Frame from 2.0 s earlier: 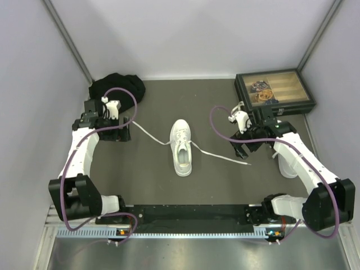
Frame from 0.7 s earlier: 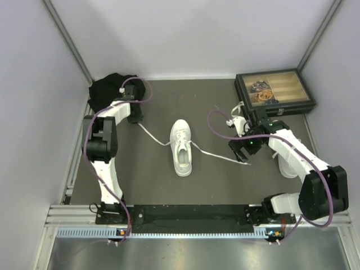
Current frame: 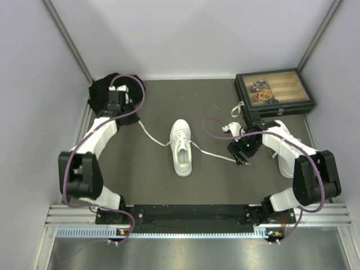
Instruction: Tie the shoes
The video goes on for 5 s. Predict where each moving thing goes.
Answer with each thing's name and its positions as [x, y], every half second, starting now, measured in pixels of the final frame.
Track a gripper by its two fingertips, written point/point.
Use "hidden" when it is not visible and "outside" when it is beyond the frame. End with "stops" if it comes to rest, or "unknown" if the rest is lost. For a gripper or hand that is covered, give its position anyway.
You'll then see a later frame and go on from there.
white shoelace: [187, 143] [187, 144] [187, 144] [187, 143] [186, 141] [180, 135] [169, 144] [162, 150] [162, 152] [164, 149] [166, 144]
robot's left gripper: [138, 119]/[138, 119] [141, 122]/[141, 122] [139, 134]/[151, 135] [143, 128]/[147, 134] [145, 133]/[145, 133] [139, 135]/[139, 135] [142, 164]/[142, 164] [142, 173]/[142, 173] [141, 172]/[141, 172] [146, 126]/[146, 126] [155, 118]/[155, 118]
robot's right gripper: [239, 163]/[248, 153] [240, 165]/[244, 158] [240, 161]/[240, 161] [240, 156]/[240, 156] [239, 144]/[239, 144] [213, 109]/[213, 109] [158, 127]/[158, 127] [136, 147]/[136, 147] [133, 155]/[138, 146] [181, 118]/[188, 108] [204, 147]/[209, 140]

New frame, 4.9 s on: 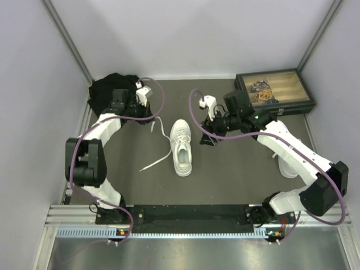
robot's left gripper: [155, 119]/[155, 119] [154, 124]/[154, 124] [136, 126]/[142, 130] [153, 157]/[156, 165] [155, 158]/[157, 165] [158, 161]/[158, 161] [164, 147]/[164, 147] [151, 154]/[154, 161] [151, 160]/[153, 164] [152, 159]/[152, 159] [161, 145]/[161, 145]
robot's right gripper: [200, 141]/[205, 133] [200, 146]/[203, 142] [196, 137]/[199, 133] [199, 131]/[203, 128] [199, 130]/[203, 127] [199, 131]/[203, 128] [197, 134]/[201, 131] stops

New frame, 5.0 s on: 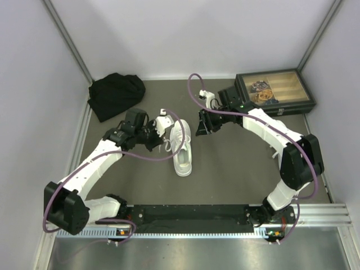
white shoelace: [170, 140] [174, 138] [174, 138] [175, 138] stops
robot's left gripper: [163, 142]/[163, 142] [176, 137]/[176, 137] [178, 137]/[178, 137] [180, 140]/[180, 140] [183, 139]/[183, 139] [185, 133]/[185, 133] [189, 136]/[189, 136] stops
robot's right gripper: [196, 134]/[201, 132] [189, 134]/[193, 133] [189, 137]/[189, 137] [187, 134]/[187, 134] [187, 133]/[187, 133] [187, 134]/[187, 134] [186, 134]/[187, 134] [189, 133]/[190, 133] [196, 131]/[198, 131] [191, 137]/[193, 137] [190, 138]/[190, 138]

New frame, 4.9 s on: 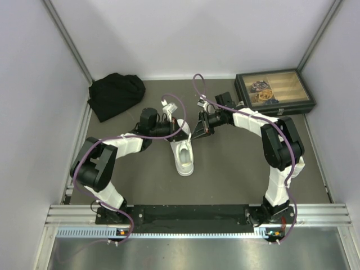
white shoelace: [178, 137] [178, 136] [177, 135] [174, 134] [173, 134] [173, 134] [173, 134] [173, 134] [174, 135] [177, 137] [187, 144]
robot's left gripper: [190, 137]/[190, 137] [177, 138]/[180, 140] [147, 134]/[152, 138] [146, 129]/[146, 129] [128, 128]/[128, 128] [125, 114]/[136, 126] [151, 124]/[150, 136] [162, 133]/[160, 140] [156, 138]/[156, 138] [156, 139]/[156, 139] [212, 148]/[212, 148]
robot's right gripper: [190, 138]/[190, 138] [194, 135]/[194, 135] [199, 130]/[199, 130] [202, 128]/[202, 128] [204, 122]/[204, 122] [204, 119]/[204, 119] [203, 121]/[203, 121] [203, 121]/[203, 121] [204, 121]/[204, 121] [204, 117]/[204, 117] [197, 114]/[197, 114]

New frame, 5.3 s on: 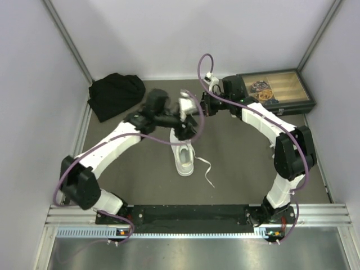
white shoelace: [193, 148] [191, 150] [191, 150] [191, 150] [191, 150] [190, 149] [190, 149] [190, 148] [189, 144] stops
robot's left gripper: [197, 126]/[199, 136] [172, 121]/[179, 127] [179, 121]/[184, 124] [184, 123]/[184, 123] [181, 125]/[181, 125] [176, 126]/[176, 126] [175, 126]/[175, 126] [173, 126]/[173, 126] [160, 120]/[160, 120] [140, 120]/[140, 120] [140, 122]/[140, 122]
robot's right gripper: [192, 114]/[192, 114] [180, 119]/[180, 119] [179, 119]/[179, 119] [191, 117]/[196, 115] [211, 154]/[217, 148] [201, 158]/[205, 151] [194, 166]/[195, 158] [198, 159]/[198, 159] [214, 151]/[214, 151] [216, 157]/[216, 157] [217, 158]/[217, 158]

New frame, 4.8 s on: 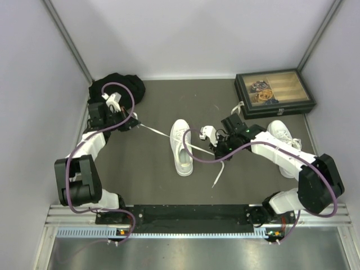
robot's left gripper: [139, 122]/[139, 122] [140, 126]/[140, 126] [137, 135]/[137, 135] [121, 147]/[129, 145] [116, 119]/[130, 131] [152, 135]/[155, 147] [158, 143]/[158, 148] [167, 148]/[166, 152] [164, 148]/[164, 148] [174, 143]/[174, 143] [175, 146]/[175, 146]
robot's right gripper: [216, 158]/[216, 158] [217, 154]/[217, 154] [216, 147]/[217, 145] [220, 145]/[228, 133] [222, 128]/[234, 111] [215, 149]/[220, 135] [220, 152]/[227, 139] [220, 153]/[228, 140] [220, 152]/[227, 141] [219, 153]/[223, 150] [213, 158]/[219, 155]

